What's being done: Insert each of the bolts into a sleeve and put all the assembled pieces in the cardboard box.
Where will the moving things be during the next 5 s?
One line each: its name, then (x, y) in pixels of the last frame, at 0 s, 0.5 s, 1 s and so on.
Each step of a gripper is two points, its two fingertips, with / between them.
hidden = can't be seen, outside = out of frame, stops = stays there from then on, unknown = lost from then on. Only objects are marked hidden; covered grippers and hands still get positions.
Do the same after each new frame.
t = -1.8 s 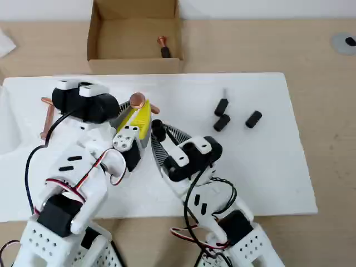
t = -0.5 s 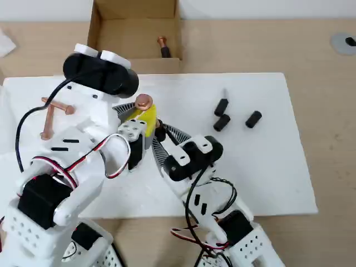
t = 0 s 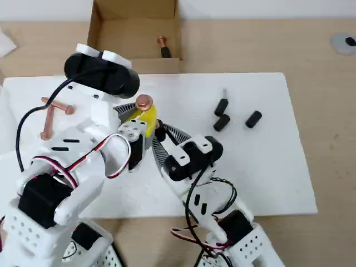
copper bolt: (151, 113) (152, 114) (151, 110) (150, 110) (149, 112) (151, 114) (153, 116) (154, 117) (162, 119) (175, 123) (182, 97)
black sleeve: (159, 130) (160, 131) (159, 131) (159, 131) (159, 131) (159, 131) (160, 130) (160, 130) (165, 129) (176, 127) (182, 101)
left gripper: (143, 104)/(154, 106) (145, 105)/(155, 107) (144, 101)/(154, 103) (143, 101)/(153, 103) (142, 104)/(152, 105) (144, 106)/(154, 108) (146, 108)/(156, 109) (147, 110)/(161, 113) (137, 110)/(159, 115) (108, 105)/(140, 110) (70, 106)/(84, 108)
right gripper: (153, 132)/(165, 125) (153, 133)/(165, 125) (153, 133)/(164, 125) (152, 133)/(164, 125) (152, 133)/(164, 126) (153, 133)/(165, 125) (154, 132)/(165, 125) (154, 132)/(165, 125) (158, 130)/(170, 123) (169, 126)/(181, 119) (175, 102)/(187, 97)

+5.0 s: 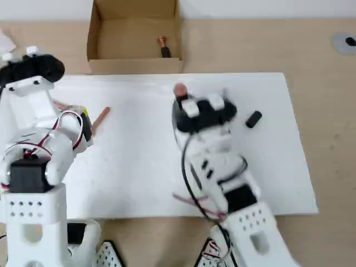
copper bolt: (182, 97) hidden hidden hidden hidden (156, 51) stops
black sleeve: (182, 101) hidden (152, 34) (153, 39) (155, 46) (157, 52) stops
left gripper: (70, 106)/(84, 108) (71, 114)/(87, 115) (73, 117)/(88, 118) (75, 123)/(91, 125) (77, 119)/(93, 121) (79, 115)/(96, 117) (72, 114)/(90, 114) (77, 115)/(92, 119) (85, 119)/(98, 128) (88, 123)/(99, 130) (90, 122)/(100, 127)
right gripper: (175, 102)/(187, 97) (152, 41)/(164, 36) (148, 37)/(159, 33) (149, 41)/(160, 38) (153, 42)/(166, 38) (157, 43)/(173, 38) (163, 44)/(180, 38) stops

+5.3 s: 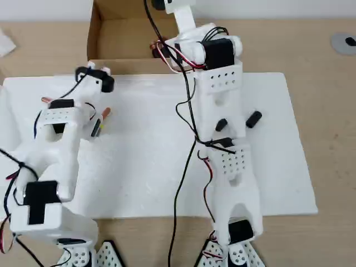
copper bolt: (97, 124) (97, 131) (96, 138) (95, 136) (95, 142) (95, 142) (95, 142) (95, 142) (95, 142) (94, 144) (90, 143)
left gripper: (93, 122)/(102, 126) (90, 128)/(95, 135) (86, 135)/(88, 143) (86, 132)/(86, 141) (85, 121)/(87, 140) (67, 116)/(88, 103) (75, 152)/(85, 131) (78, 152)/(85, 133) (80, 151)/(85, 134) (82, 150)/(85, 137) (80, 144)/(83, 136)
right gripper: (166, 46)/(182, 39) (166, 46)/(182, 40) (166, 47)/(182, 40) (167, 45)/(184, 39) (170, 45)/(187, 38) (170, 45)/(187, 38) (170, 45)/(187, 38) (170, 45)/(187, 38) (170, 45)/(187, 38) (172, 44)/(189, 38) (179, 45)/(196, 39)

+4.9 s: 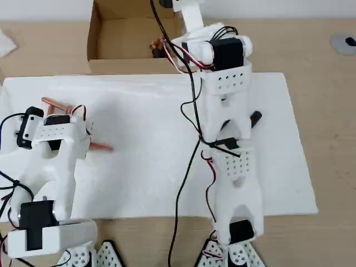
copper bolt: (93, 146) (78, 131) (63, 117) (62, 121) (67, 137) (68, 141) stops
left gripper: (82, 149)/(85, 140) (70, 127)/(75, 121) (57, 106)/(66, 103) (56, 106)/(67, 103) (61, 123)/(72, 121) (62, 127)/(73, 125) stops
right gripper: (174, 44)/(191, 38) (197, 47)/(215, 43) (220, 50)/(239, 48) (232, 93)/(255, 96) (235, 116)/(260, 118) (238, 109)/(263, 120) (239, 106)/(264, 120) (239, 108)/(263, 122) (240, 110)/(263, 123) (241, 109)/(264, 123) (245, 110)/(263, 123)

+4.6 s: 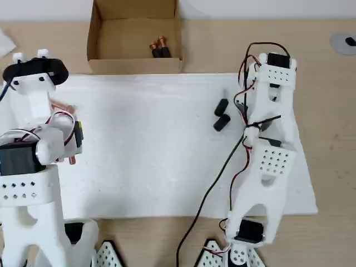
copper bolt: (68, 142) (68, 142) (68, 142) (68, 141) (68, 130) (77, 109) (80, 112) (96, 114) (111, 116) (125, 119) (132, 127)
black sleeve: hidden hidden (254, 119) (256, 118) hidden (244, 51) hidden hidden hidden (157, 141) (160, 139)
left gripper: (62, 129)/(73, 126) (62, 129)/(73, 126) (62, 129)/(73, 126) (62, 127)/(73, 125) (63, 117)/(74, 115) (71, 100)/(84, 99) (70, 103)/(83, 101) (84, 104)/(98, 102) (99, 105)/(112, 102) (111, 107)/(126, 105) (120, 115)/(134, 114)
right gripper: (241, 108)/(264, 123) (246, 111)/(262, 123) (250, 113)/(261, 123) (253, 106)/(263, 114) (254, 72)/(265, 74) (234, 67)/(246, 62) (213, 117)/(226, 110) (190, 126)/(203, 119) (167, 135)/(180, 127) (150, 141)/(163, 134) (153, 139)/(166, 131)

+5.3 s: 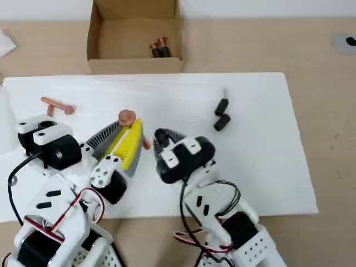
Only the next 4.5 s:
copper bolt: (136, 132) (145, 137) (147, 136) (150, 132) (152, 131) (155, 131) (156, 129) stops
left gripper: (125, 120)/(139, 119) (133, 123)/(148, 123) (136, 122)/(150, 123) (140, 119)/(154, 121) (142, 117)/(156, 119) (145, 117)/(159, 119) (146, 115)/(159, 117) stops

